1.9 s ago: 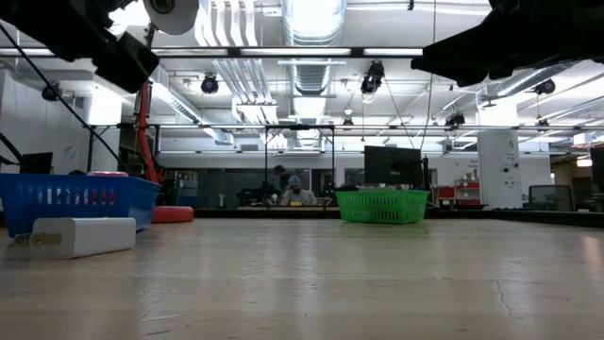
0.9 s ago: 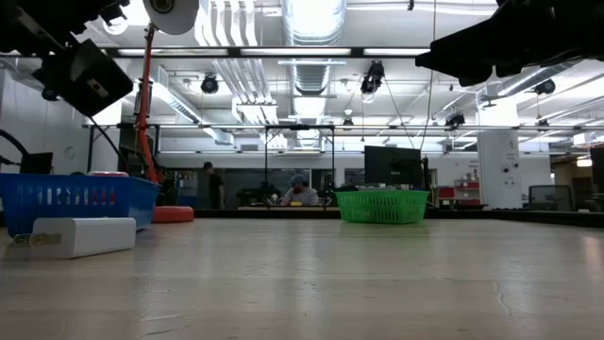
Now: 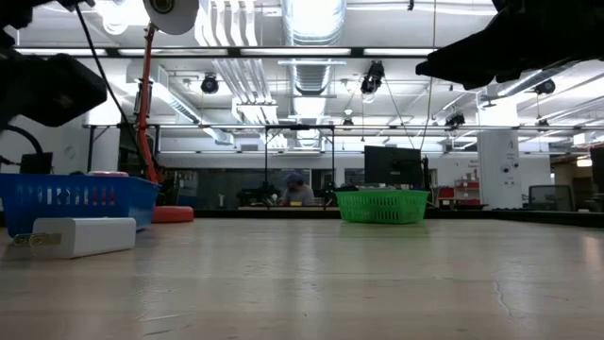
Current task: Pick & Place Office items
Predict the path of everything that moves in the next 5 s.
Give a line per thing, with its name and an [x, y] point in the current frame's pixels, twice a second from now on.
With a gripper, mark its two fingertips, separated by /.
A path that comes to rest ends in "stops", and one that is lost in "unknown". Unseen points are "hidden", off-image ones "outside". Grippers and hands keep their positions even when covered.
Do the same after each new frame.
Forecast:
purple charger: hidden hidden hidden hidden hidden hidden hidden [69, 45] [112, 23] [119, 49] [124, 89]
robot's left gripper: outside outside outside outside outside outside outside [104, 33]/[48, 19] [131, 15]/[98, 3] [142, 59]/[122, 53] [140, 97]/[128, 93]

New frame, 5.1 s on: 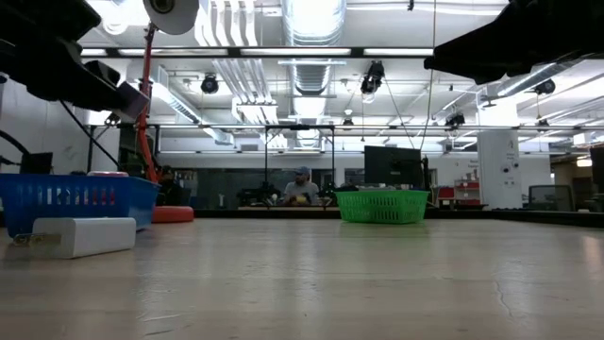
purple charger: [126, 102] [113, 126] [99, 153] [88, 173] [85, 177] stops
robot's left gripper: [139, 107]/[129, 103] [124, 124]/[117, 121] [110, 159]/[104, 159] [96, 181]/[89, 182] [90, 184]/[82, 184] [102, 170]/[88, 169] [100, 145]/[71, 133] [28, 139]/outside outside outside outside
robot's right gripper: [434, 54]/[425, 64] [434, 54]/[425, 64] [434, 54]/[425, 65] [434, 54]/[425, 65] [434, 54]/[426, 65] [434, 56]/[426, 66] [434, 57]/[426, 67] [435, 60]/[426, 70] [437, 69]/[428, 77] [442, 85]/[431, 90] [443, 89]/[432, 92]

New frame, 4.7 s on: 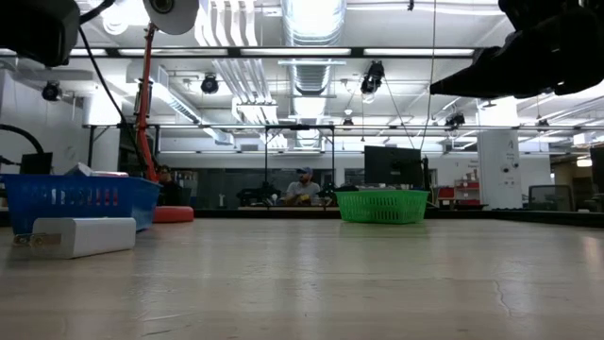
green charger: hidden hidden hidden hidden hidden hidden hidden hidden hidden [9, 193] [59, 125]
robot's left gripper: outside outside outside outside outside outside outside outside outside outside [91, 134]/[66, 120]

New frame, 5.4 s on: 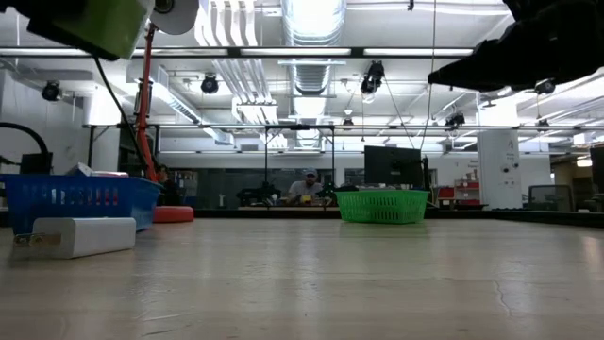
green charger: [107, 22] [117, 5] [140, 11] [160, 41] [209, 71] [197, 82] [185, 92] [175, 100] [164, 101] [145, 111] [117, 129]
robot's left gripper: [127, 24]/[86, 2] outside [159, 9]/outside [167, 50]/[144, 42] [228, 77]/[224, 73] [233, 88]/[230, 85] [203, 95]/[198, 93] [179, 110]/[173, 107] [171, 101]/[167, 99] [153, 115]/[147, 113] [125, 133]/[115, 131]
robot's right gripper: [439, 75]/[429, 80] [437, 62]/[428, 70] stops

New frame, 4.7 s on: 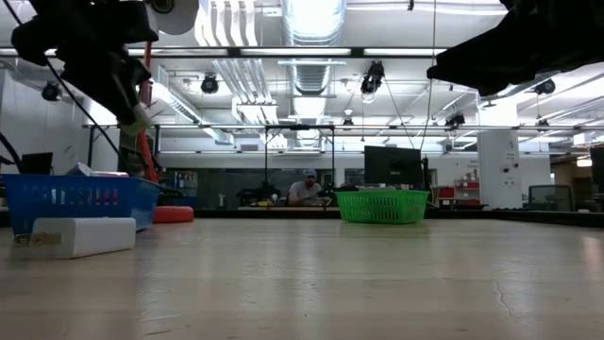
green charger: [135, 119] [104, 136] [83, 150] [64, 164] [57, 170] [55, 172] [52, 174] [48, 177] stops
robot's left gripper: [143, 124]/[135, 122] [113, 139]/[100, 136] [90, 156]/[73, 152] [60, 171]/[37, 165] [59, 178]/[36, 173] [65, 179]/[15, 164] [83, 133]/[36, 104] [120, 95]/[53, 58] [126, 151]/[46, 130] [127, 175]/[32, 174] [137, 169]/[56, 182]

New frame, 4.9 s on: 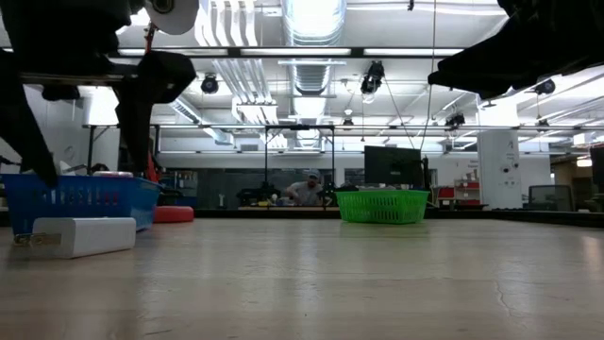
white charger: [82, 237] [82, 237] [85, 237] [98, 237] [112, 238] [123, 238] stops
robot's left gripper: [144, 168]/[60, 183] [18, 176]/[13, 176] [10, 218]/[9, 218] [15, 255]/[15, 255] [63, 234]/[63, 234] [100, 216]/[99, 216] [87, 204]/[86, 204] [127, 193]/[66, 199] [162, 195]/[86, 204] [158, 213]/[80, 222] [157, 224]/[86, 235]

